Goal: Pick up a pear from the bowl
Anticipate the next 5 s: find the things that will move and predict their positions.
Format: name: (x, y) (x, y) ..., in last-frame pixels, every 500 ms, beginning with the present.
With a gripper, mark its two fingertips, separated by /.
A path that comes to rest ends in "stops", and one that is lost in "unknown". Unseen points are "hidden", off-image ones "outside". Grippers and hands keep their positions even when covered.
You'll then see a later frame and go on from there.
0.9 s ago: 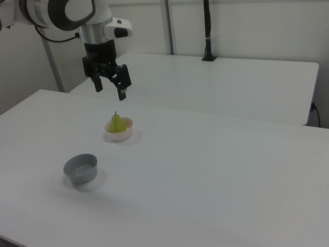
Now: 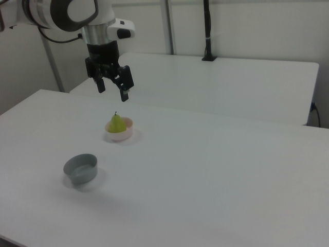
gripper: (125, 100)/(104, 92) (125, 100)/(104, 92) (118, 101)/(96, 95) (99, 91)/(76, 88) (95, 89)/(73, 88) (106, 96)/(87, 95) (116, 108)/(97, 107) (122, 117)/(104, 116) (125, 124)/(107, 123) (123, 125)/(111, 124) (123, 125)/(112, 124)

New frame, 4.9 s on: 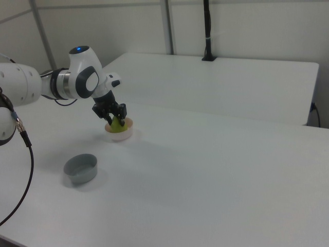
green pear: (118, 126) (119, 125) (117, 111) (131, 106) (149, 105) (154, 118) (159, 131) (162, 140) (163, 146) (164, 152) (164, 152)
gripper: (123, 125)/(112, 124) (123, 124)/(112, 124) (121, 110)/(110, 110) (125, 98)/(115, 98) (156, 103)/(144, 102) (167, 118)/(154, 116) (166, 130)/(153, 128) (167, 144)/(155, 142) (169, 149)/(157, 148) (173, 146)/(152, 144) (158, 114)/(136, 110)

